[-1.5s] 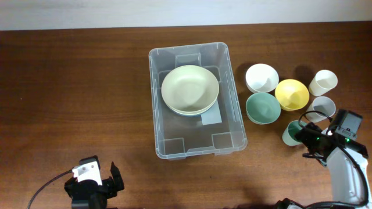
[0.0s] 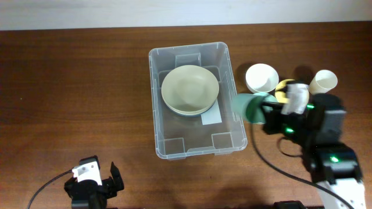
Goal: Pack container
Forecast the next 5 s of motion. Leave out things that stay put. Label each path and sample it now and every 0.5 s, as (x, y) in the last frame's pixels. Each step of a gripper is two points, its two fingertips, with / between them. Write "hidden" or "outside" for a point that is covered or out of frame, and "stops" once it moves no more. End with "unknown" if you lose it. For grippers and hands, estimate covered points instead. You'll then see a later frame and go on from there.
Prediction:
mint green cup: (249, 108) (221, 115) (194, 122) (181, 126) (174, 129) stops
grey cup: hidden hidden (321, 109) (321, 109) (321, 109) (321, 109) (321, 109) (321, 109) (321, 109) (320, 109) (304, 104)
robot's right gripper: (256, 103)/(256, 103) (196, 120)/(196, 120) (190, 116)/(190, 116) (187, 116)/(187, 116) (179, 126)/(179, 126) (174, 128)/(181, 120) (192, 94)/(207, 86) (324, 83)/(344, 92) (323, 99)/(340, 110) (326, 113)/(326, 113) (320, 108)/(320, 108)

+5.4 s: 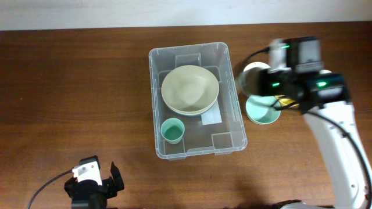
grey cup: (255, 81) (209, 107) (173, 127) stops
cream cup: (323, 82) (323, 82) (323, 82) (323, 82) (323, 82) (323, 82) (323, 82) (318, 77) (292, 62) (219, 95) (173, 126)
robot's right gripper: (261, 79)/(261, 79) (186, 111)/(186, 111) (177, 119)/(177, 119) (179, 117)/(179, 117) (180, 115)/(193, 104) (307, 63)/(326, 70) (325, 74)/(341, 86) (321, 88)/(321, 88) (305, 55)/(305, 55) (196, 100)/(196, 100) (176, 121)/(176, 121)

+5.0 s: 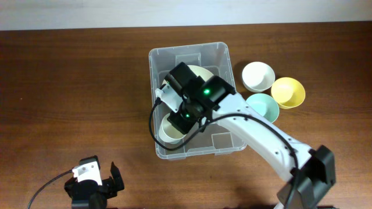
yellow bowl: (288, 93) (288, 93) (288, 93) (288, 93) (288, 93) (289, 94) (292, 97) (296, 99) (297, 100) stops
robot's right gripper: (176, 121)/(176, 121) (176, 117)/(176, 116) (174, 120)/(182, 112) (255, 82)/(273, 79) (304, 86)/(324, 95) (292, 102)/(297, 104) (313, 106)/(313, 106) (323, 74)/(330, 76) (307, 96)/(326, 106) (303, 108)/(314, 117) (305, 112)/(305, 112)

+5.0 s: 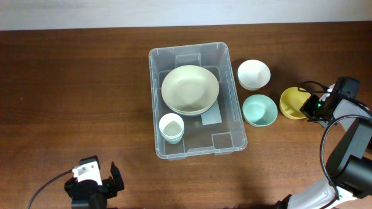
yellow bowl: (296, 103) (319, 73) (238, 104) (216, 125) (215, 130) stops
robot's right gripper: (305, 112)/(305, 112) (327, 77)/(327, 77) (246, 99)/(246, 99) (221, 117)/(229, 113) (250, 93)/(267, 91) (270, 98)/(291, 101) (271, 113)/(271, 113) (289, 102)/(289, 102) (296, 85)/(309, 87) (268, 109)/(285, 112) (271, 109)/(271, 109)

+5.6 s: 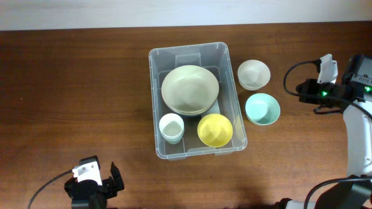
mint green cup: (173, 131) (173, 131) (173, 131) (173, 131) (173, 131) (173, 131) (173, 131) (173, 132) (174, 135) (178, 137) (181, 138)
grey cup: (172, 128) (172, 128) (172, 128) (172, 128) (172, 128) (172, 128) (172, 128) (173, 130) (174, 133) (177, 134) (181, 136)
cream cup: (171, 126) (171, 126) (171, 126) (171, 126) (171, 126) (171, 126) (171, 126) (172, 127) (174, 130) (177, 131) (181, 133)
yellow bowl: (215, 130) (215, 130) (215, 130) (215, 130) (215, 130) (215, 130) (215, 130) (215, 131) (216, 134) (220, 134) (224, 134)
mint green bowl: (263, 109) (263, 109) (263, 109) (263, 109) (261, 108) (258, 106) (267, 104) (261, 110) (214, 132) (218, 132) (223, 131)
clear plastic bin: (196, 100) (196, 100) (196, 100) (196, 100) (196, 100) (196, 100) (196, 100) (197, 102) (199, 105) (200, 105) (202, 105)
robot's right gripper: (297, 89)/(297, 89) (273, 115)/(284, 120) (273, 116)/(282, 122) (271, 113)/(279, 118) (272, 109)/(278, 113) (267, 109)/(268, 110) (290, 103)/(290, 103) (259, 105)/(259, 105) (224, 125)/(225, 124) (214, 92)/(230, 84) (224, 113)/(224, 112)

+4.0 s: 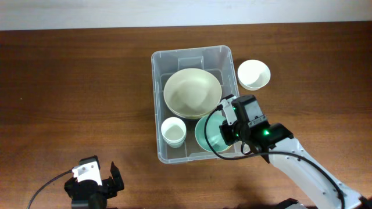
mint green cup: (174, 135) (178, 137) (181, 138) stops
grey cup: (174, 133) (177, 134) (181, 136) stops
cream cup: (174, 130) (177, 131) (181, 133) stops
yellow bowl: (216, 134) (220, 134) (224, 134) stops
mint green bowl: (214, 132) (218, 132) (223, 131) (225, 131) stops
robot's right gripper: (224, 125)/(225, 124) (214, 92)/(230, 84) (224, 113)/(224, 112) (206, 124)/(206, 124) (208, 129)/(208, 129) (209, 127)/(209, 127) (214, 124)/(214, 124) (219, 129)/(219, 129) (220, 132)/(220, 132) (202, 137)/(202, 137) (240, 62)/(240, 62)

